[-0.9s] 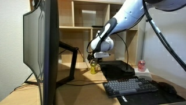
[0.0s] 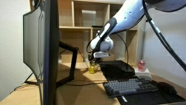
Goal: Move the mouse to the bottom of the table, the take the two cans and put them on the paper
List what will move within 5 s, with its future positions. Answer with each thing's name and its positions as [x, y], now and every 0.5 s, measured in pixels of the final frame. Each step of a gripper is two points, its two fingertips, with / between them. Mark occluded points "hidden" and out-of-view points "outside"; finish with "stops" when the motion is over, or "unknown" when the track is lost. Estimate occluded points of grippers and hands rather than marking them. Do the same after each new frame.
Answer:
yellow can: [92, 67] [92, 67] [91, 67] [92, 64] [96, 57] [116, 54] [138, 53] [144, 54] [146, 55] [144, 57] [143, 63]
gripper: [95, 62]/[90, 63] [95, 62]/[91, 63] [95, 63]/[90, 63] [95, 58]/[91, 59] [99, 51]/[95, 51] [119, 46]/[113, 46] [147, 46]/[139, 45] [148, 47]/[140, 46] [154, 48]/[146, 47] [148, 50]/[141, 49] [147, 60]/[141, 58]

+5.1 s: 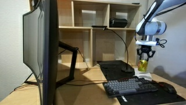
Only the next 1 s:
yellow can: [143, 65] [143, 71] [143, 71]
gripper: [147, 61]/[141, 60] [146, 66]/[140, 64] [147, 66]/[140, 65]

